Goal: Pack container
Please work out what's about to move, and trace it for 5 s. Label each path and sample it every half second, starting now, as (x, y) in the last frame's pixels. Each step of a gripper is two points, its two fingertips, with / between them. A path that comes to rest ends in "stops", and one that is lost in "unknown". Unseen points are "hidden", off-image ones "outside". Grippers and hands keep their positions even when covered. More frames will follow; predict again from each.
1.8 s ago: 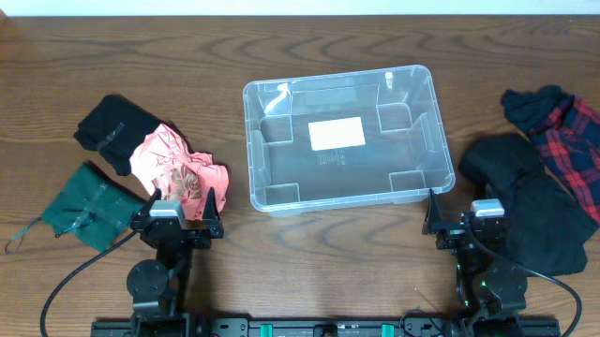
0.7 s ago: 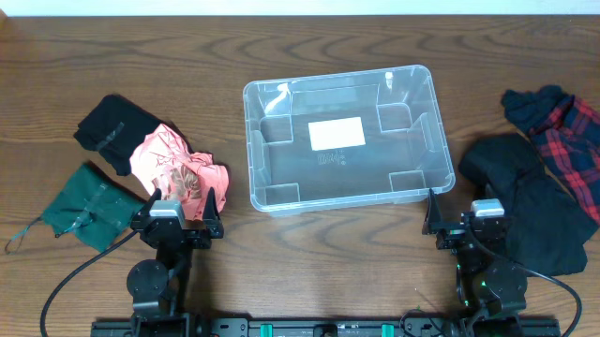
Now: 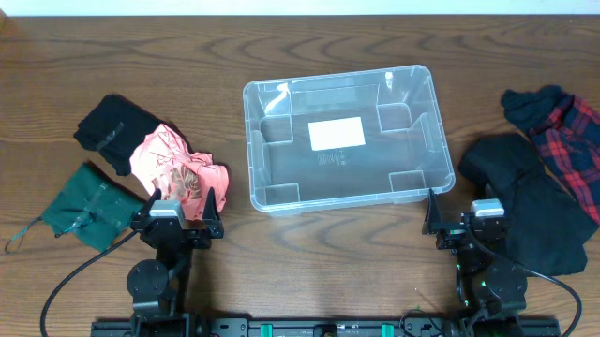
large black garment: (527, 206) (527, 206) (527, 206) (527, 206) (527, 206) (525, 203) (498, 102) (362, 124) (329, 148) (333, 152) (335, 153)
robot's left gripper: (162, 190)/(211, 190) (165, 197)/(211, 192) (163, 177)/(210, 169) stops
robot's right gripper: (432, 190)/(484, 187) (454, 186)/(511, 190) (484, 185)/(546, 197) (490, 186)/(545, 199) (475, 201)/(523, 213) (504, 200)/(509, 201) (505, 110)/(512, 110) (354, 137)/(358, 132) (330, 166)/(347, 143) (418, 94)/(479, 76) (530, 155)/(585, 158)

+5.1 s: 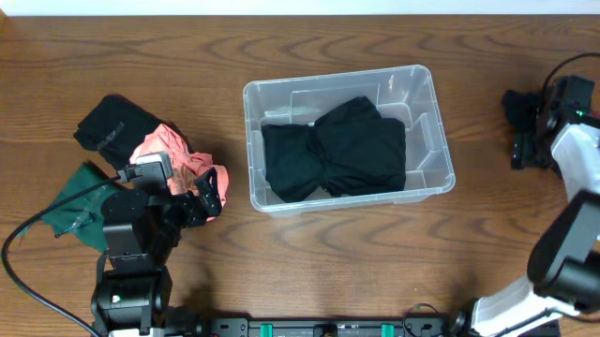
red plaid shirt: (576, 154) (566, 120) (556, 87) (518, 68) (392, 103) (365, 134) (360, 140) stops
robot's right gripper: (529, 163)/(583, 166) (558, 166)/outside (575, 170)/(576, 170) (531, 86)/(533, 86) (398, 130)/(399, 129) (336, 161)/(351, 152) (366, 93)/(391, 84) (394, 131)/(394, 131) (390, 144)/(390, 144) (469, 61)/(515, 59) (516, 118)/(563, 115)

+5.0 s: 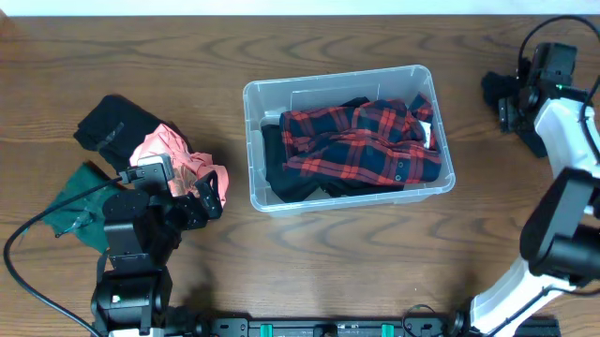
navy garment: (530, 110) (535, 107) (515, 108) (402, 80) (314, 113) (300, 127) (301, 132) stops
pink printed shirt: (179, 173) (179, 173) (179, 173) (179, 173) (179, 173) (179, 173) (179, 173) (179, 173) (179, 173) (183, 173) (185, 160)
robot's left gripper: (168, 181)/(214, 174) (168, 181)/(214, 174) (168, 181)/(214, 173) (169, 182)/(214, 174) (169, 185)/(215, 177) (169, 185)/(215, 177) (169, 185)/(215, 177) (170, 188)/(215, 180) (135, 201)/(175, 177) (158, 208)/(192, 184) (186, 180)/(188, 179)
robot's right gripper: (516, 118)/(563, 115) (517, 115)/(539, 111) (519, 119)/(520, 119) (437, 70)/(437, 70) (315, 118)/(315, 117) (297, 138)/(313, 117) (304, 123)/(318, 112) (303, 144)/(318, 133) (356, 107)/(382, 94) (368, 118)/(394, 106) (391, 112)/(415, 103)

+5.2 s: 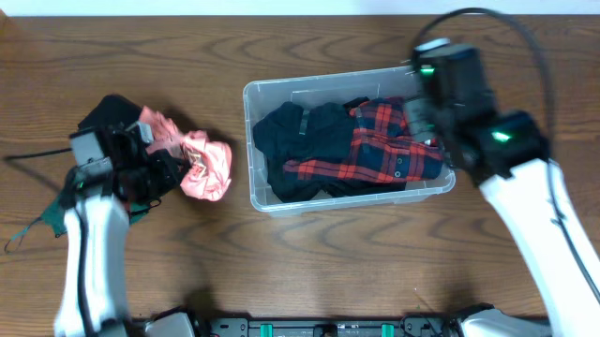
pink printed shirt: (186, 155) (295, 129) (384, 135) (414, 139) (406, 140) stops
folded green garment: (95, 207) (95, 207) (95, 207) (95, 207) (95, 207) (95, 207) (96, 207) (114, 194) (165, 157) (216, 119) (286, 117)
robot's left gripper: (184, 165)/(185, 164) (274, 124)/(275, 125) (378, 144)/(379, 144) (401, 151)/(402, 151) (324, 125)/(363, 136) (94, 157)/(139, 127) (47, 250)/(66, 203) (76, 244)/(94, 203) (105, 199)/(105, 197) (151, 125)/(152, 124) (319, 111)/(321, 111)
robot's right gripper: (424, 101)/(453, 94) (506, 111)/(542, 113) (502, 113)/(538, 115) (502, 113)/(538, 115) (502, 113)/(538, 116) (500, 113)/(537, 116) (497, 112)/(534, 114) (497, 112)/(534, 114) (496, 112)/(534, 114) (497, 112)/(535, 114) (516, 114)/(555, 120)

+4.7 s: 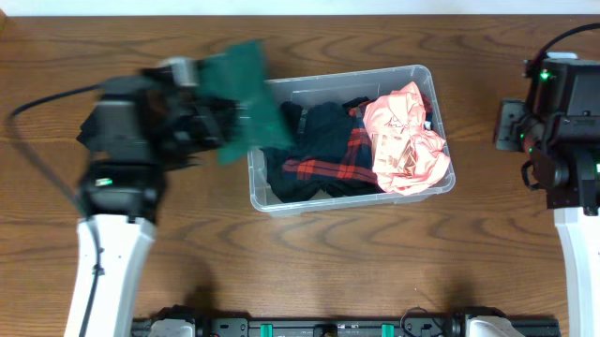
folded green garment: (240, 102) (327, 130) (343, 136) stops
small folded black garment: (126, 131) (126, 131) (126, 131) (126, 131) (127, 131) (136, 132) (168, 127) (257, 109) (293, 139) (290, 142) (290, 145)
robot's left gripper: (235, 106)/(237, 106) (340, 132)/(342, 132) (272, 135)/(316, 129) (87, 138)/(128, 104) (98, 161)/(122, 128) (121, 147)/(126, 138) (137, 123)/(139, 122) (252, 121)/(254, 121) (271, 147)/(286, 146) (234, 91)/(276, 97) (302, 127)/(308, 128)

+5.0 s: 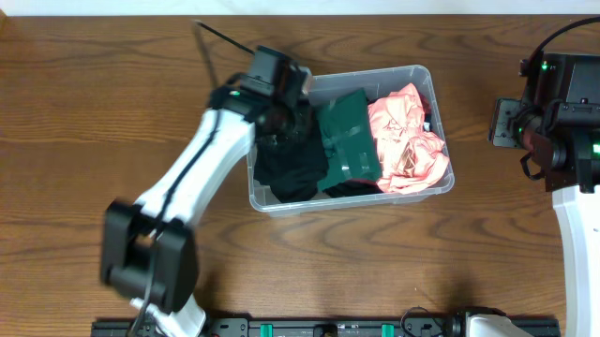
robot's left gripper: (302, 127)/(308, 128) (283, 127)/(320, 135) (160, 111)/(215, 108) (133, 125)/(187, 115) (133, 125)/(187, 115) (119, 146)/(179, 137) (133, 226)/(190, 220) (139, 249)/(195, 242) stops
robot's right gripper: (500, 115)/(538, 119) (494, 115)/(534, 117) (423, 111)/(426, 110) (389, 134)/(390, 134) (421, 62)/(481, 52) (457, 100)/(519, 101) (464, 192)/(524, 198) (458, 232)/(516, 237) (460, 215)/(518, 217) (447, 180)/(501, 181) (439, 186)/(492, 187)

